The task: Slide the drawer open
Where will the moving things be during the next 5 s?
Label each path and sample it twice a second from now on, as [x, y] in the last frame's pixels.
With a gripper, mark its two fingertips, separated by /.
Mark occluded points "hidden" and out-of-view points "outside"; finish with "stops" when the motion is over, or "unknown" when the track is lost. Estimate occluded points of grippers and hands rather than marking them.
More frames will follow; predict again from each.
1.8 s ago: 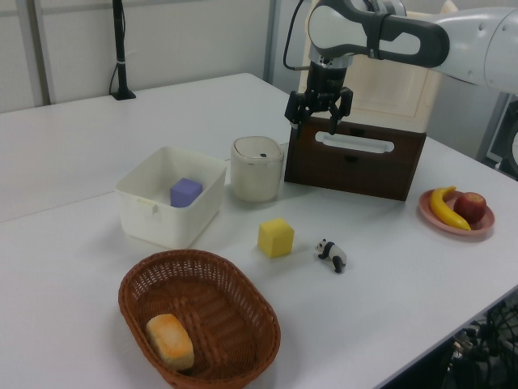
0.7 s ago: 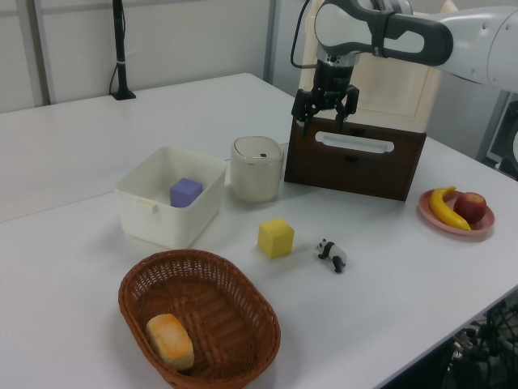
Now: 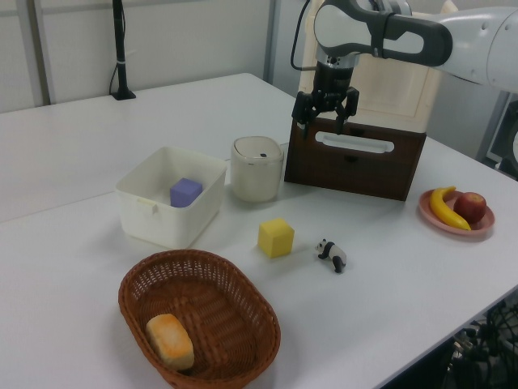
gripper: [336, 133]/[304, 137] [338, 136]/[306, 141] [335, 148]/[305, 153] [320, 144]/[309, 145] [320, 141]/[310, 142] [329, 136]/[317, 139] [347, 140]/[336, 145] [371, 126]/[360, 135] [367, 127]/[358, 140] [364, 129]/[356, 143] [362, 137]/[355, 151]

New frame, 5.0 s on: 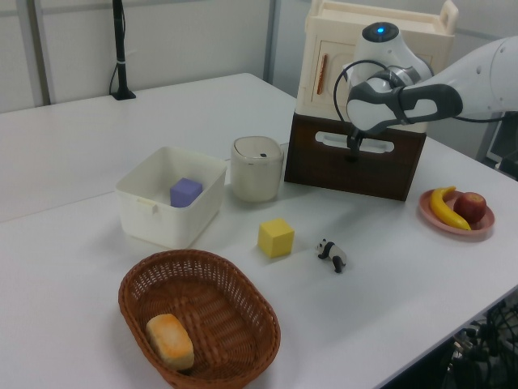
gripper: [363, 137]/[355, 151] [359, 143]/[352, 158] [349, 147]/[343, 157] [349, 143]/[344, 153] [357, 146]/[353, 153] [364, 140]/[358, 147] [354, 148]/[348, 154] [353, 146]/[342, 159] [353, 148]/[343, 159] [353, 156]/[347, 162] [352, 167]/[347, 171]

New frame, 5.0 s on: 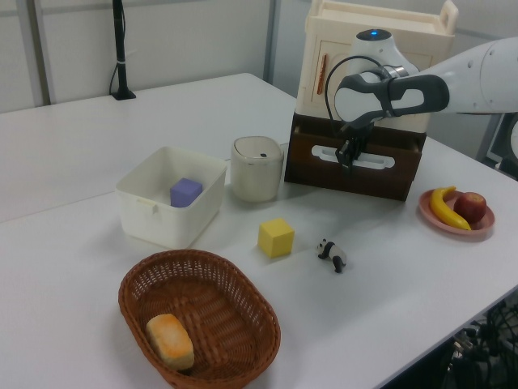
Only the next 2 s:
gripper: [352, 167]/[347, 172] [350, 175]/[346, 180] [351, 167]/[337, 182] [356, 143]/[339, 162] [337, 152]/[308, 164]

